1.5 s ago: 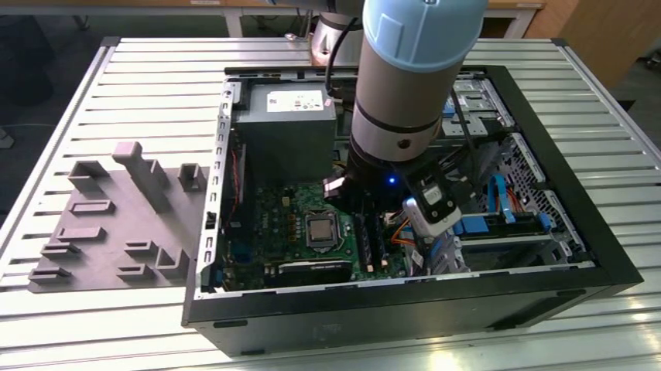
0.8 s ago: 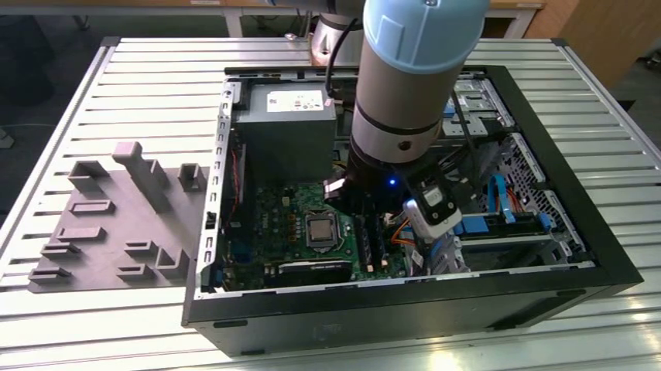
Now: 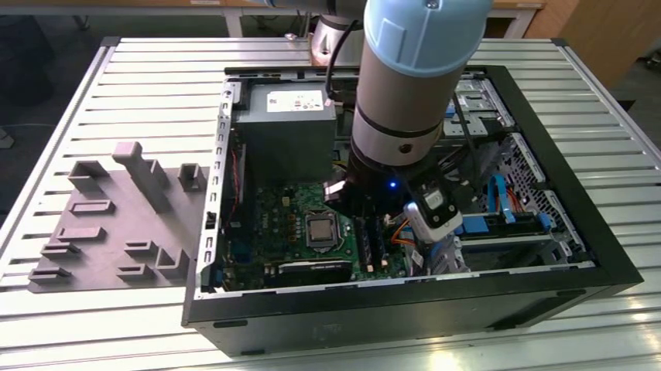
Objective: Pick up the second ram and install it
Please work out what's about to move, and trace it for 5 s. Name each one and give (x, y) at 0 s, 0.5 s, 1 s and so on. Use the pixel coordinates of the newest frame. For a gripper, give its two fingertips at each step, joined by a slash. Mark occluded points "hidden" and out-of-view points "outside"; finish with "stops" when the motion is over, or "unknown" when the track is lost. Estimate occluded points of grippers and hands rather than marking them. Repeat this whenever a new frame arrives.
gripper: (367, 226)/(367, 226) (368, 228)/(367, 228) (368, 230)/(367, 230) (368, 232)/(368, 232) (369, 234)/(368, 234) (369, 236)/(368, 236) (369, 239)/(369, 239) stops

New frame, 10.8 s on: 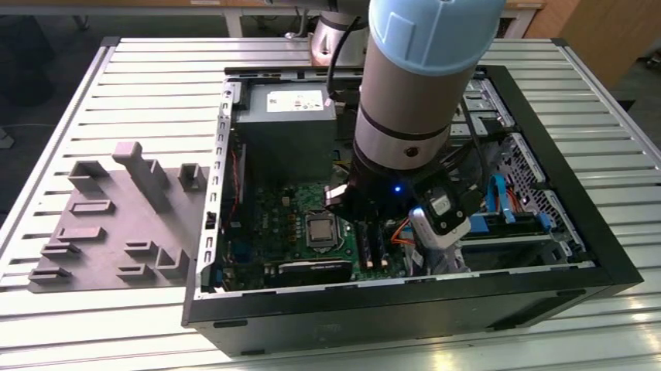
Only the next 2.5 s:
gripper: (369, 230)/(369, 230) (369, 226)/(368, 226) (368, 223)/(368, 223) (368, 219)/(367, 219) stops

